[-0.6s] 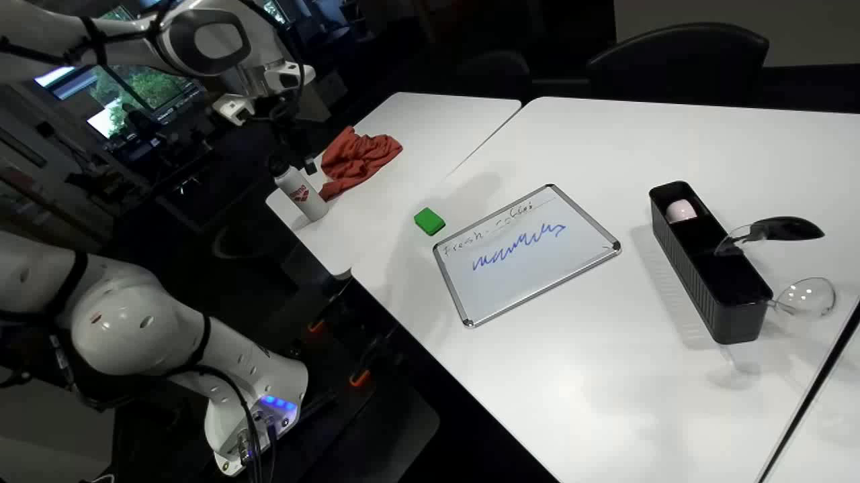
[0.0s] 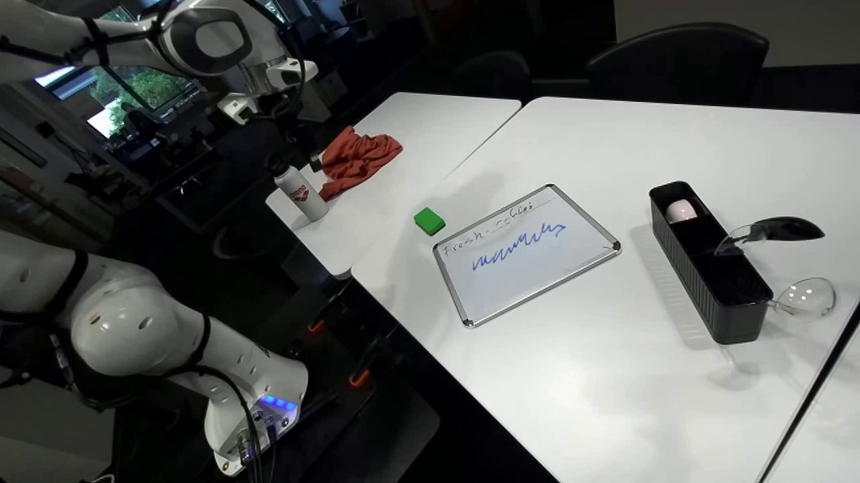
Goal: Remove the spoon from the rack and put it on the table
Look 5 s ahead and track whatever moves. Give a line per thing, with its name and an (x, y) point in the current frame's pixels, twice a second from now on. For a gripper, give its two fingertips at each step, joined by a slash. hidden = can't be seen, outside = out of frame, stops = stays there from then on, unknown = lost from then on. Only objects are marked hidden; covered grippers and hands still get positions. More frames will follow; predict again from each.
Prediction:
gripper: (319, 169)/(304, 160) (376, 156)/(367, 141) (460, 145)/(455, 119) (479, 139)/(478, 111) (528, 167)/(538, 130) (633, 203)/(655, 151) (681, 227)/(709, 171) (685, 237)/(710, 182) (706, 253)/(720, 199) (716, 274)/(720, 223) (726, 266)/(726, 240)

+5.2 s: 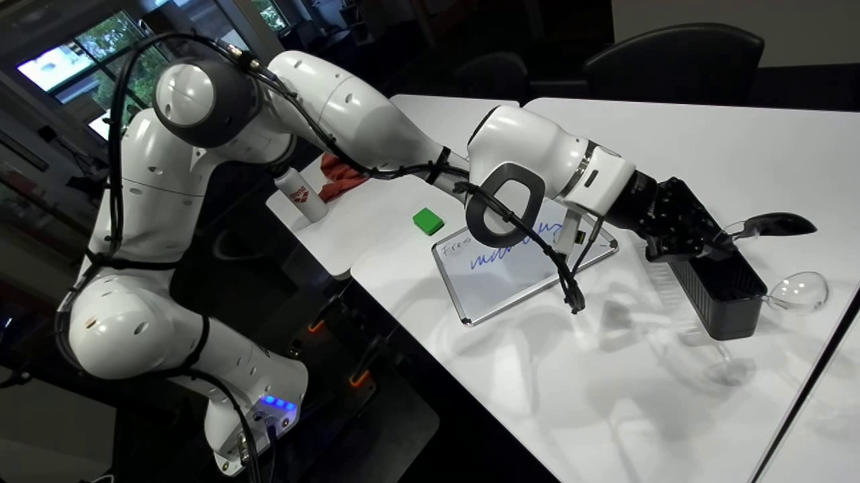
clear plastic spoon: (726, 243) (727, 220) (722, 160) (721, 147) (714, 143) (666, 189) (619, 235) (588, 295) (608, 360) (628, 380) (648, 393)
black plastic rack: (705, 262) (699, 246) (699, 236) stops
black serving spoon: (761, 231) (743, 204) (683, 219) (680, 222) stops
clear plastic ladle: (782, 294) (779, 272) (779, 254) stops
gripper: (727, 254)/(727, 241) (724, 223)/(723, 220) (726, 167)/(725, 164) (732, 137)/(731, 134) (708, 154)/(708, 150) (660, 195)/(661, 190) (614, 266)/(615, 262) (581, 323)/(583, 319) (607, 384)/(610, 381) (634, 422)/(637, 418) (645, 405)/(667, 370)

